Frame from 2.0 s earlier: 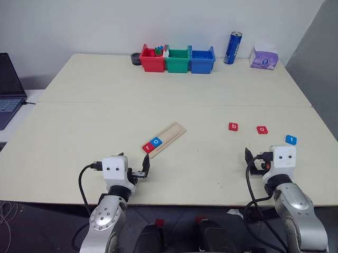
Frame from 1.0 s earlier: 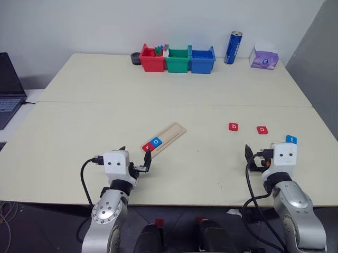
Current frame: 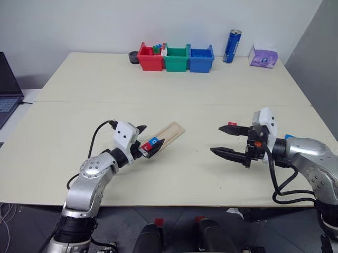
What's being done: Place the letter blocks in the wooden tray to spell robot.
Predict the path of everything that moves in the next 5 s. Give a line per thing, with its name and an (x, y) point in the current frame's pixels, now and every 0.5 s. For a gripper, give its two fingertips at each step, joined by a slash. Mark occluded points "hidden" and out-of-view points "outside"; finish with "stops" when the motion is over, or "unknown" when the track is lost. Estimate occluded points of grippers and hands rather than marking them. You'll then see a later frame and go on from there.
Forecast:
wooden tray: (164, 140) (164, 140) (164, 140) (164, 140) (164, 140) (172, 148) (186, 159) (191, 158) stops
red letter r block: (148, 148) (148, 148) (148, 148) (148, 148) (148, 147) (155, 153) (166, 160) (172, 155) stops
blue letter o block: (156, 142) (156, 142) (156, 142) (156, 142) (156, 141) (164, 149) (177, 159) (182, 156) stops
left gripper: (147, 126)/(165, 139) (146, 133)/(161, 145) (147, 136)/(161, 148) (147, 138)/(161, 151) (149, 138)/(161, 151) (158, 144)/(166, 159) (173, 151)/(176, 170) (179, 147)/(179, 167) (178, 146)/(177, 167) (171, 137)/(171, 158) (176, 130)/(182, 150)
right gripper: (210, 149)/(218, 129) (208, 146)/(217, 126) (207, 146)/(216, 126) (206, 145)/(216, 126) (206, 147)/(216, 127) (207, 150)/(217, 129) (210, 155)/(218, 132) (212, 160)/(217, 136) (210, 158)/(216, 134) (210, 154)/(218, 132) (216, 142)/(232, 130)

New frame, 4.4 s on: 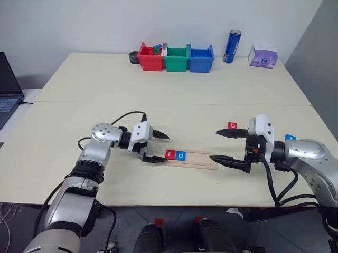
red letter b block: (233, 126) (233, 126) (233, 126) (233, 126) (233, 126) (233, 126) (241, 138) (240, 162) (239, 164) stops
left gripper: (170, 138)/(168, 160) (175, 131)/(180, 152) (180, 124)/(191, 143) (182, 122)/(197, 141) (184, 123)/(198, 142) (184, 123)/(198, 141) (189, 134)/(201, 157) (196, 146)/(203, 172) (198, 146)/(205, 173) (199, 149)/(204, 176) (197, 153)/(200, 181)
right gripper: (209, 157)/(215, 133) (215, 144)/(230, 131) (221, 132)/(244, 129) (221, 126)/(247, 127) (220, 124)/(244, 125) (229, 125)/(239, 127) (236, 138)/(247, 139) (234, 162)/(246, 162) (238, 144)/(259, 141) (240, 134)/(260, 126) (234, 170)/(237, 150)

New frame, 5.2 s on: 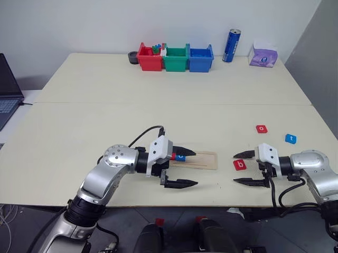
red letter b block: (239, 164) (237, 164) (235, 164) (213, 157) (199, 157) (193, 157) stops
left gripper: (196, 154)/(198, 183) (196, 155)/(197, 184) (195, 157)/(196, 186) (180, 154)/(181, 182) (170, 150)/(172, 176) (166, 148)/(168, 173) (168, 145)/(172, 170) (186, 133)/(193, 157) (204, 124)/(214, 148) (210, 124)/(220, 148) (208, 125)/(219, 149)
right gripper: (233, 180)/(233, 157) (233, 175)/(233, 158) (233, 170)/(234, 159) (212, 162)/(213, 151) (197, 162)/(199, 151) (190, 162)/(192, 151) (193, 162)/(197, 144) (223, 137)/(236, 123) (251, 126)/(271, 122) (254, 127)/(275, 128) (255, 130)/(273, 130)

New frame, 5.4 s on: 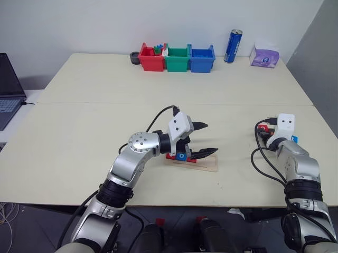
red letter o block: (263, 128) (240, 161) (232, 169) (233, 170) (233, 170) (233, 169) (233, 169) (202, 152) (206, 153) (204, 157) (203, 157)
left gripper: (208, 125)/(218, 149) (201, 140)/(208, 167) (200, 142)/(208, 169) (199, 144)/(205, 171) (199, 144)/(205, 171) (199, 143)/(205, 171) (198, 143)/(204, 171) (165, 138)/(169, 163) (168, 139)/(170, 165) (172, 135)/(173, 161) (172, 136)/(173, 162)
right gripper: (258, 129)/(269, 129) (235, 163)/(245, 159) (223, 170)/(240, 164) (217, 153)/(229, 134) (221, 161)/(228, 145) (225, 169)/(227, 156) (228, 175)/(226, 164) (196, 157)/(196, 146) (200, 158)/(201, 148) (198, 161)/(199, 151) (199, 161)/(201, 149)

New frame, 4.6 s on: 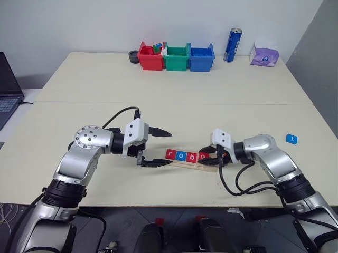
right gripper: (198, 161)/(199, 151) (199, 160)/(201, 148) (201, 160)/(203, 145) (202, 161)/(202, 151) (198, 164)/(198, 160) (195, 164)/(196, 162) (194, 161)/(195, 158) (194, 160)/(195, 158) (195, 164)/(196, 162) (200, 160)/(201, 158) (206, 156)/(206, 154)

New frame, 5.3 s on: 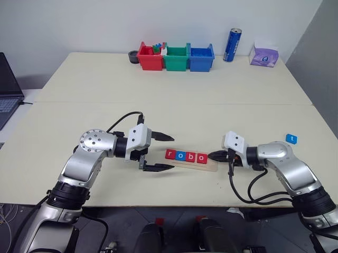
blue letter t block: (291, 139) (291, 139) (291, 139) (291, 139) (291, 139) (291, 139) (291, 139) (283, 141) (246, 161) (238, 165) (237, 166)
left gripper: (175, 140)/(175, 167) (174, 141)/(174, 168) (176, 140)/(177, 167) (193, 135)/(195, 161) (227, 123)/(235, 148) (234, 123)/(242, 149) (236, 120)/(245, 146) (228, 123)/(236, 150) (206, 145)/(212, 173) (201, 147)/(206, 175) (200, 144)/(204, 172)
right gripper: (207, 157)/(208, 154) (204, 163)/(204, 161) (212, 156)/(213, 154) (232, 143)/(239, 139) (277, 128)/(301, 130) (278, 135)/(302, 140) (284, 136)/(298, 141) (277, 140)/(288, 143) (241, 160)/(252, 161) (230, 160)/(241, 152) (225, 155)/(236, 137)

